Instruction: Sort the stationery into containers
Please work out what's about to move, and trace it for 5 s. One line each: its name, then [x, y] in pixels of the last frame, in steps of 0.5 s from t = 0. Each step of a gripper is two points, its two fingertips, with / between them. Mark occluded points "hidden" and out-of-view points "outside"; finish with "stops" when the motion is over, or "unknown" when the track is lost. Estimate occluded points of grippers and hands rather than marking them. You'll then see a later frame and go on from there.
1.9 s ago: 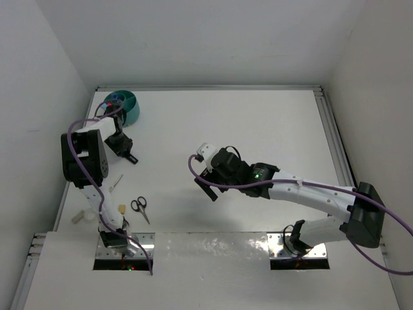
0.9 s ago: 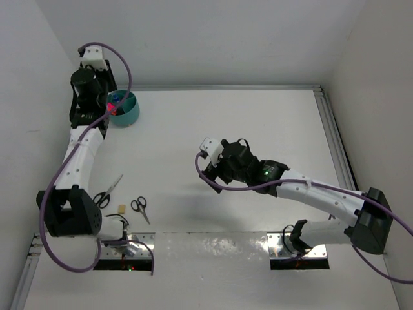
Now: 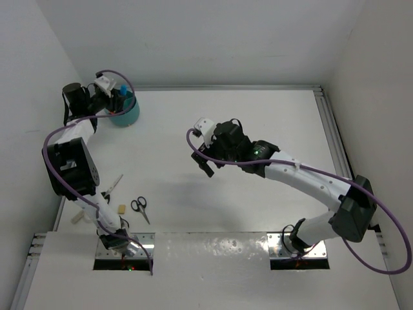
blue-capped black highlighter: [122, 96] [122, 98] [121, 103] [118, 101] [113, 96] [101, 83] [99, 84] [103, 77] [111, 73] [120, 86] [124, 92]
robot's left gripper: [121, 92]/[125, 95] [126, 96]/[129, 100] [122, 97]/[125, 100] [118, 98]/[122, 100] [115, 96]/[119, 98] [91, 70]/[95, 71] [97, 80]/[101, 80] [101, 78]/[105, 78] [110, 66]/[114, 68] [123, 84]/[126, 87] [124, 89]/[127, 92]

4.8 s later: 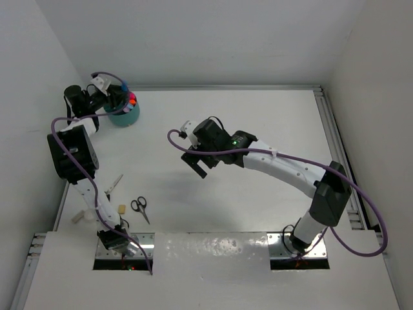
blue-capped black highlighter: [125, 94] [124, 89] [124, 85] [122, 77] [121, 80] [115, 80] [105, 80] [107, 83] [112, 90] [109, 92] [104, 84]
robot's left gripper: [124, 88]/[127, 91] [126, 88]/[129, 90] [125, 82]/[128, 85] [121, 72]/[125, 75] [120, 76]/[124, 78] [113, 76]/[117, 77] [101, 73]/[105, 76] [107, 77]/[110, 80] [112, 87]/[114, 90] [111, 89]/[113, 91] [102, 78]/[105, 81]

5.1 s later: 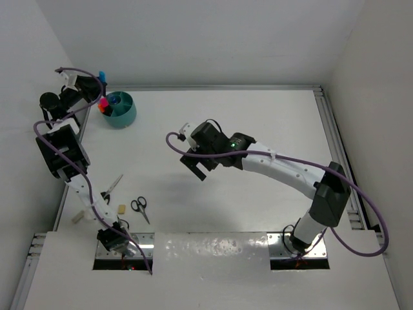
blue-capped black highlighter: [103, 83] [95, 97] [98, 101] [100, 103] [100, 99] [98, 96] [97, 92] [98, 99] [100, 98] [104, 100] [104, 98]
robot's left gripper: [101, 79]/[104, 82] [94, 93]/[97, 95] [97, 98]/[100, 99] [94, 96]/[98, 96] [94, 96]/[98, 96] [91, 96]/[95, 94] [98, 86]/[102, 84] [94, 98]/[99, 96] [97, 98]/[101, 96] [102, 101]/[107, 100] [102, 96]/[107, 95]
robot's right gripper: [197, 171]/[212, 152] [199, 172]/[214, 154] [196, 172]/[211, 153] [196, 173]/[211, 154] [196, 174]/[210, 155] [195, 171]/[210, 153] [188, 163]/[205, 145] stops

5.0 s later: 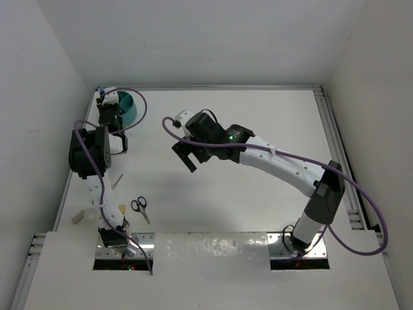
blue-capped black highlighter: [104, 98] [102, 93] [104, 102] [105, 106] [109, 107] [114, 108] stops
robot's left gripper: [102, 96]/[107, 96] [98, 90]/[103, 89] [100, 95]/[104, 94] [101, 100]/[106, 99] [96, 101]/[109, 99] [95, 93]/[114, 92] [86, 75]/[107, 74] [48, 59]/[69, 59] [99, 134]/[111, 141] [108, 174]/[117, 179] [92, 198]/[101, 199]
robot's right gripper: [187, 162]/[205, 145] [187, 161]/[205, 144] [186, 160]/[203, 143] [186, 159]/[203, 143] [186, 160]/[204, 143] [186, 161]/[203, 144] [183, 161]/[200, 144] [189, 158]/[207, 142] [200, 166]/[216, 149] [201, 170]/[217, 155] [191, 169]/[206, 152]

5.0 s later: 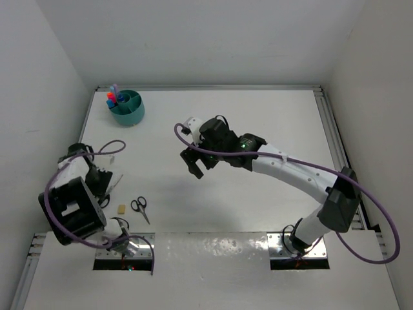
robot's left gripper: [92, 198]/[101, 200] [74, 211]/[84, 213] [74, 213]/[81, 214] [64, 208]/[67, 209] [71, 221]/[77, 222] [72, 219]/[77, 220] [76, 217]/[79, 217] [64, 148]/[66, 150] [118, 108]/[119, 110] [125, 105]/[126, 107] [124, 107]/[125, 110]
robot's right gripper: [190, 169]/[206, 152] [187, 174]/[201, 156] [190, 178]/[205, 160] [191, 178]/[205, 160] [193, 179]/[207, 161] [193, 178]/[207, 160] [195, 180]/[209, 161] [197, 179]/[211, 160] [205, 173]/[219, 156] stops

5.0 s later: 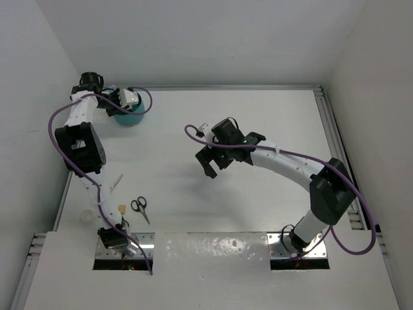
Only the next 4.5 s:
small tan eraser: [121, 209] [121, 209] [121, 209] [121, 209] [121, 209] [121, 209] [121, 209] [118, 209] [120, 205] [123, 181]
robot's left gripper: [124, 107]/[125, 110] [123, 104]/[125, 109] [124, 98]/[128, 108] [95, 109]/[107, 119] [96, 186]/[105, 190] [114, 185]/[122, 190] [114, 202]/[124, 208] [113, 206]/[121, 210] [119, 207]/[121, 208] [122, 173]/[124, 174]
robot's right gripper: [207, 172]/[222, 158] [208, 173]/[223, 159] [208, 174]/[223, 159] [207, 172]/[223, 158] [205, 178]/[223, 164] [211, 187]/[229, 175] [213, 189]/[231, 177] [218, 191]/[236, 179] [219, 190]/[238, 178] [221, 188]/[239, 176]

